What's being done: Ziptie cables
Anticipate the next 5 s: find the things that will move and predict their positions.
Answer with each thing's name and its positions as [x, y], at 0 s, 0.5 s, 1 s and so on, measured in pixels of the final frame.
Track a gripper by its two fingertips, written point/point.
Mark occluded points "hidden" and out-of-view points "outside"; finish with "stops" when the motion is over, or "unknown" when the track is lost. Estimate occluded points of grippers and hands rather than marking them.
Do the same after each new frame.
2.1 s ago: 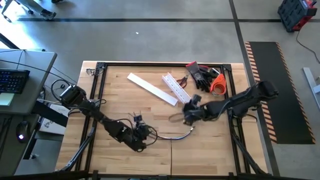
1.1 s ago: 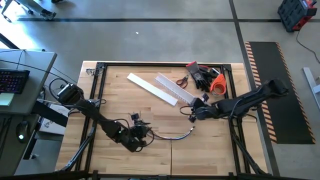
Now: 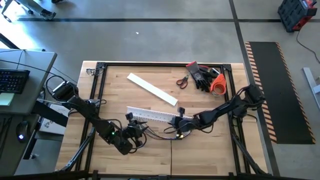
cable bundle with black zip tie: [163, 134] [163, 134] [163, 134] [163, 134] [163, 134] [163, 134] [163, 134] [161, 135] [161, 135] [162, 138] [167, 143]
robot's left gripper: [147, 122]/[149, 126] [148, 121]/[149, 124] [149, 120]/[150, 123] [149, 120]/[150, 123] [149, 130]/[149, 133] [152, 136]/[151, 141] [152, 136]/[151, 142] [159, 137]/[158, 144] [162, 136]/[162, 143] [163, 132]/[163, 139] [164, 134]/[165, 138]
robot's right gripper: [168, 123]/[168, 123] [171, 117]/[171, 117] [170, 122]/[170, 122] [171, 120]/[171, 118] [176, 129]/[176, 123] [185, 140]/[184, 134] [190, 136]/[189, 132] [186, 136]/[186, 136] [183, 137]/[183, 137] [184, 140]/[184, 140] [190, 148]/[190, 148]

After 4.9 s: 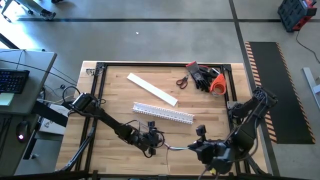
cable bundle with black zip tie: [166, 143] [170, 144] [172, 144] [167, 135] [157, 120] [148, 117] [144, 117] [143, 117] [149, 119] [156, 125] [156, 124]
robot's left gripper: [164, 133]/[165, 139] [164, 136]/[164, 136] [159, 133]/[159, 133] [147, 123]/[147, 123] [135, 106]/[135, 106] [127, 103]/[127, 103] [124, 103]/[124, 103] [124, 103]/[124, 103] [134, 110]/[134, 110] [137, 123]/[138, 125] [135, 119]/[137, 126]
robot's right gripper: [189, 146]/[189, 146] [194, 147]/[194, 147] [196, 144]/[196, 144] [191, 135]/[191, 135] [181, 116]/[181, 116] [168, 114]/[168, 114] [157, 112]/[157, 112] [152, 110]/[152, 110] [166, 107]/[166, 107] [173, 115]/[173, 115] [175, 114]/[175, 114]

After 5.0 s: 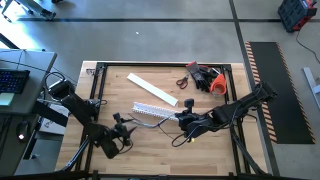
cable bundle with black zip tie: [156, 124] [157, 122] [157, 122] [157, 122] [158, 124] [161, 125] [162, 119] [163, 112] [164, 107] [164, 112] [165, 115]
robot's left gripper: [135, 119]/[137, 126] [136, 122]/[137, 130] [133, 123]/[135, 132] [156, 119]/[160, 127] [157, 115]/[161, 122] [155, 116]/[157, 119] [152, 119]/[152, 119] [135, 104]/[135, 104] [132, 106]/[132, 106] [124, 103]/[124, 106] [129, 104]/[130, 107]
robot's right gripper: [175, 114]/[175, 114] [176, 114]/[176, 114] [178, 113]/[178, 113] [175, 114]/[175, 114] [175, 118]/[175, 118] [183, 125]/[183, 125] [189, 122]/[189, 122] [189, 106]/[189, 106] [189, 108]/[189, 108] [187, 113]/[187, 113] [190, 119]/[190, 119]

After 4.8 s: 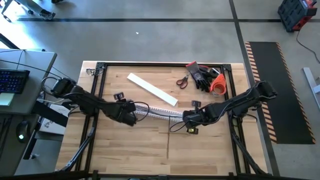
white slotted cable duct: [163, 113] [163, 114] [162, 114] [162, 114] [162, 114] [162, 114] [162, 114] [162, 114] [163, 115] [163, 118] [163, 120]
robot's left gripper: [127, 102]/[128, 105] [130, 107]/[131, 110] [129, 110]/[131, 113] [136, 116]/[138, 119] [151, 126]/[152, 130] [151, 127]/[152, 131] [152, 127]/[153, 131] [152, 127]/[153, 131] [150, 114]/[151, 117] [150, 119]/[151, 121] [151, 119]/[151, 121]
robot's right gripper: [188, 117]/[188, 117] [192, 123]/[192, 122] [189, 122]/[189, 115] [180, 129]/[180, 122] [167, 138]/[166, 132] [167, 134]/[167, 133] [170, 135]/[170, 135] [174, 138]/[174, 138] [185, 115]/[186, 115] [180, 117]/[180, 114] [168, 106]/[170, 99]

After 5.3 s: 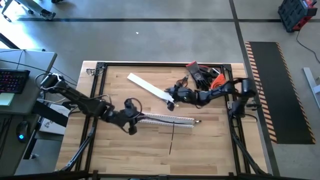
white duct cover strip: [153, 89] [153, 89] [152, 91] [156, 95] [162, 99] [162, 99] [163, 101] [165, 102] [166, 105] [164, 112] [161, 117]
robot's left gripper: [144, 115]/[145, 117] [143, 119]/[144, 121] [143, 120]/[144, 122] [143, 121]/[143, 121] [143, 120]/[143, 120] [143, 121]/[143, 121] [143, 121]/[143, 122] [143, 121]/[143, 121] [143, 118]/[143, 118] [136, 110]/[136, 110] [133, 113]/[133, 113]
robot's right gripper: [161, 99]/[165, 90] [158, 97]/[162, 89] [164, 99]/[166, 94] [167, 103]/[168, 99] [167, 104]/[167, 102] [162, 104]/[162, 95] [164, 105]/[165, 98] [163, 105]/[164, 99] [165, 107]/[165, 100] [163, 118]/[164, 111] [159, 120]/[160, 113]

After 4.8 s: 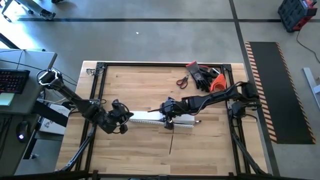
robot's left gripper: [133, 114]/[133, 114] [134, 114]/[134, 114] [134, 114]/[134, 114] [134, 114]/[134, 114] [136, 116]/[136, 116] [136, 117]/[136, 117] [136, 117]/[136, 117] [138, 117]/[138, 117] [150, 120]/[150, 120] [150, 116]/[150, 116] [140, 123]/[140, 123]
robot's right gripper: [159, 120]/[160, 113] [159, 120]/[160, 113] [160, 120]/[161, 113] [160, 120]/[161, 113] [160, 121]/[161, 114] [160, 121]/[161, 115] [161, 124]/[162, 117] [162, 124]/[163, 118] [162, 121]/[162, 120] [161, 119]/[161, 119] [159, 138]/[157, 131]

